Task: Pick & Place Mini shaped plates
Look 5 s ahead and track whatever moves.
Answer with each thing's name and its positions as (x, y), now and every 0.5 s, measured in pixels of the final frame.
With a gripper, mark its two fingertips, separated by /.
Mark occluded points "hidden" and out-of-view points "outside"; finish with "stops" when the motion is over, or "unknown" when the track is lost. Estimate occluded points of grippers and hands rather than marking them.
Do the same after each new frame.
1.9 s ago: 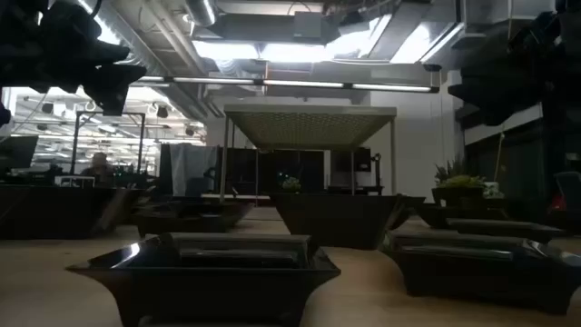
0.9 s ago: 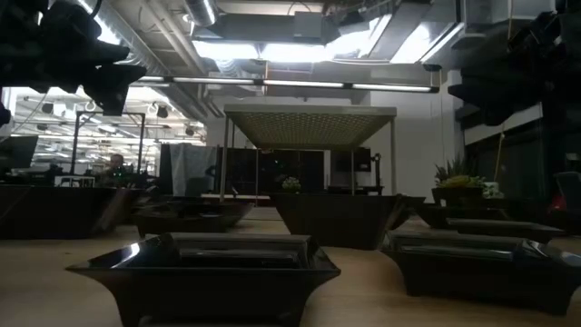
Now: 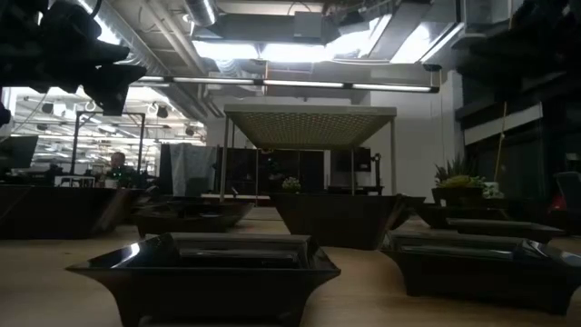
black angular mini bowl: (337, 221) (337, 221) (337, 221) (337, 221) (337, 221) (337, 221) (337, 221) (340, 180) (343, 140) (347, 100) (303, 37)
robot's right gripper: (466, 57)/(455, 75) (453, 29)/(443, 47) outside/(415, 25) (424, 5)/(406, 34) (411, 22)/(372, 34) (421, 130)/(368, 119) (428, 208)/(369, 183) (406, 223)/(382, 211) (394, 205)/(392, 204) (364, 70)/(363, 70) outside

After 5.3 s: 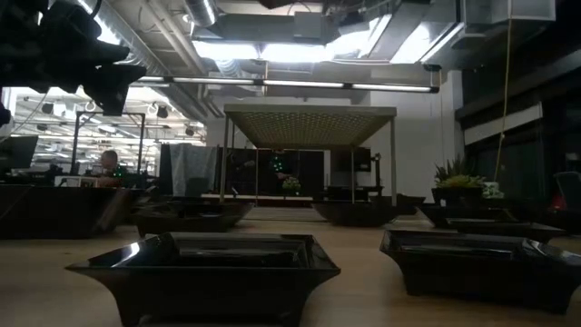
black angular mini bowl: (276, 0) (274, 27) (296, 75) (309, 104) hidden hidden hidden hidden hidden hidden hidden
robot's right gripper: outside (267, 13)/(267, 13) (290, 68)/(290, 68) (304, 104)/(304, 104) (305, 116)/(305, 115) (304, 118)/(304, 118) (304, 119)/(304, 117) (302, 93)/(303, 91) (323, 78)/(321, 80) (340, 66)/(336, 72) (370, 55)/(369, 68)

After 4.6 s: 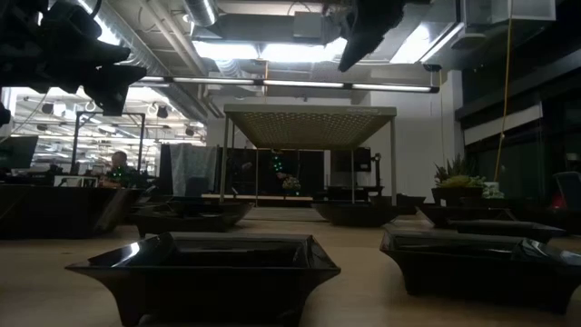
black round mini dish: (560, 222) (560, 222) (560, 222) (560, 222) (560, 222) (560, 222) (560, 222) (560, 222) (560, 221) (559, 220) (552, 206)
robot's right gripper: (345, 65)/(342, 71) (380, 51)/(379, 65) (482, 49)/(477, 70) outside outside outside outside (579, 208)/(563, 196) outside/(564, 211) (572, 227)/(567, 222) (568, 214)/(567, 213)

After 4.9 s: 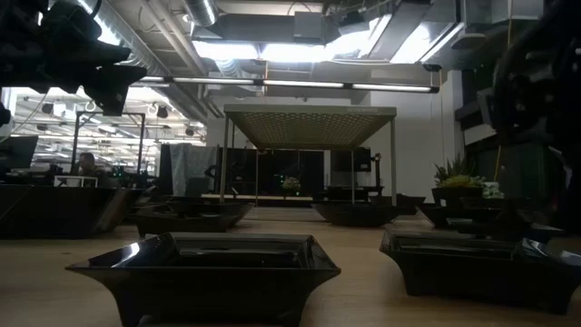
black round mini dish: (558, 220) (528, 148) (478, 86) (397, 56) (341, 64) (334, 89) (336, 106) (337, 109) hidden hidden hidden
robot's right gripper: (572, 223)/(572, 222) (530, 151)/(530, 150) (459, 63)/(459, 63) (375, 34)/(375, 34) (327, 52)/(327, 52) (323, 82)/(323, 82) (330, 105)/(330, 104) (332, 106)/(332, 106) (329, 107)/(328, 105) (314, 73)/(312, 72) (292, 9)/(275, 12)

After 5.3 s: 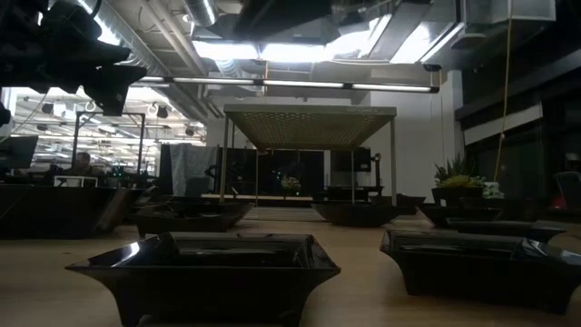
black square mini plate: (182, 223) (182, 223) (182, 223) (182, 223) (179, 223) (185, 215) (197, 176) (215, 86) (241, 87) (267, 88) (274, 102)
black round mini dish: (212, 215) (212, 215) (212, 215) (212, 215) (212, 215) (229, 213) stops
robot's right gripper: (251, 38)/(235, 38) (233, 105)/(214, 103) (223, 177)/(200, 171) (219, 219)/(199, 209) (212, 228)/(200, 219) (208, 223)/(206, 221) (225, 161)/(225, 161) (231, 47)/(231, 47) (241, 28)/(241, 28) (272, 81)/(272, 81) (277, 103)/(277, 103)

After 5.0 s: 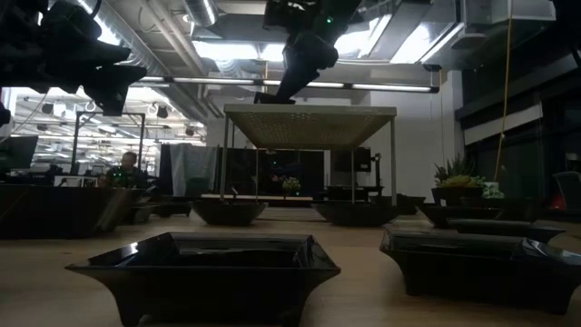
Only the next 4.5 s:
robot's right gripper: (277, 103)/(277, 103) (276, 102)/(275, 102) (270, 87)/(268, 85) (264, 71)/(260, 71) (262, 57)/(255, 57) (260, 54)/(252, 55) (246, 79)/(235, 78) (229, 135)/(219, 130) (231, 196)/(223, 189) (233, 216)/(227, 207)

